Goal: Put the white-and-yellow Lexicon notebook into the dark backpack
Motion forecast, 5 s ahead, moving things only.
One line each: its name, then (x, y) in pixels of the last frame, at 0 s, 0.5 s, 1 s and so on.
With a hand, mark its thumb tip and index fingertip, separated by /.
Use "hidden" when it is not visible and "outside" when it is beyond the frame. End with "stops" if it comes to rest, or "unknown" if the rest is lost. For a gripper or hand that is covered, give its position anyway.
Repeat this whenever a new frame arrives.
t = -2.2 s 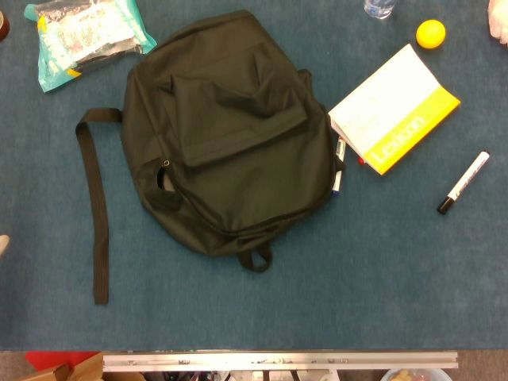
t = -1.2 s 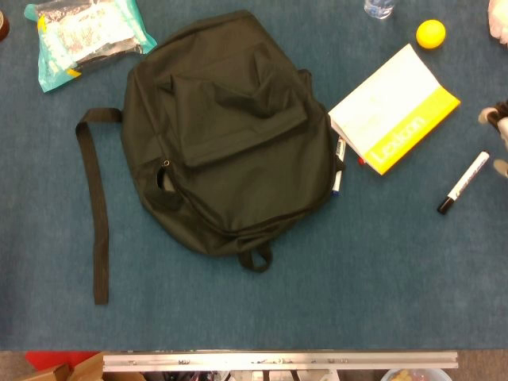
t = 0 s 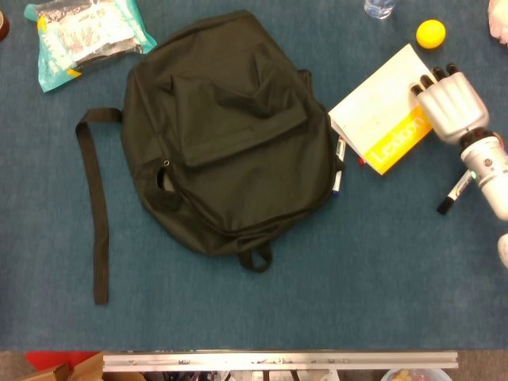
white-and-yellow Lexicon notebook: (395, 110) (384, 106) (368, 98) (358, 94) (361, 94) (386, 75) (428, 52) (468, 45) (506, 41) (506, 40) (506, 38)
left robot hand: outside outside outside outside outside outside (29, 237)/(33, 178) (73, 241)/(88, 188) (153, 249)/(190, 208) (179, 238)/(218, 198) (197, 222)/(228, 187)
right robot hand: (430, 117)/(412, 89) (415, 108)/(402, 90) (404, 97)/(393, 83) (401, 91)/(391, 79) (405, 91)/(395, 80) (420, 90)/(413, 77) (462, 85)/(459, 67) outside outside outside outside

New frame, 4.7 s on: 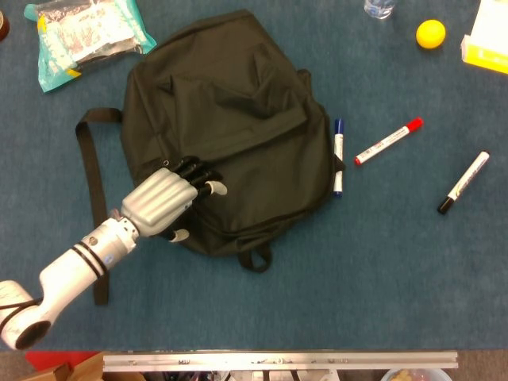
white-and-yellow Lexicon notebook: (506, 39) (506, 37) (506, 32) (506, 32) (499, 66) (450, 132) (387, 170) (338, 178) (305, 171) (277, 163) (256, 166)
left robot hand: (187, 233)/(225, 193) (205, 213)/(230, 183) (223, 215)/(241, 202) (225, 205)/(236, 199) (214, 188)/(222, 183) (186, 164)/(194, 155) (177, 149)/(183, 139) (175, 146)/(180, 135) (170, 141)/(175, 130) (168, 139)/(173, 128) (173, 139)/(178, 127)
right robot hand: outside outside outside outside outside (441, 206)/(445, 187) (405, 218)/(407, 202) (357, 217)/(356, 202) (319, 206)/(311, 191) (286, 198)/(276, 187) (261, 201)/(250, 191)

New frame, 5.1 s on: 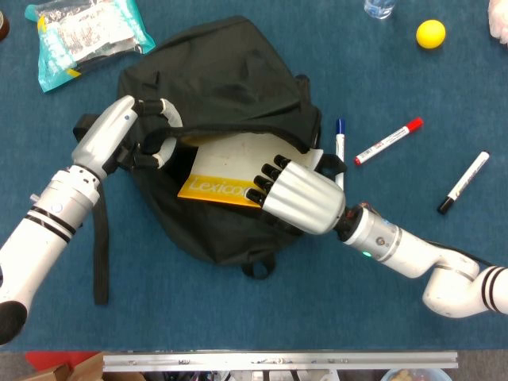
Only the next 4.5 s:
white-and-yellow Lexicon notebook: (252, 167) (247, 149) (238, 147) (235, 144) (237, 155) (238, 160) (240, 164) hidden hidden hidden
left robot hand: (174, 139)/(179, 127) (171, 145)/(176, 134) (172, 149)/(178, 137) (168, 150)/(174, 139) (159, 148)/(164, 137) (155, 148)/(160, 136) (155, 164)/(164, 136) (160, 194)/(178, 125) (147, 181)/(158, 106) (61, 167)/(58, 103)
right robot hand: (256, 202)/(245, 192) (260, 176)/(249, 167) (242, 176)/(231, 166) (241, 173)/(229, 160) (252, 189)/(214, 148) (281, 208)/(228, 156) (327, 224)/(286, 177) (396, 225)/(369, 184) (462, 192)/(446, 144) outside

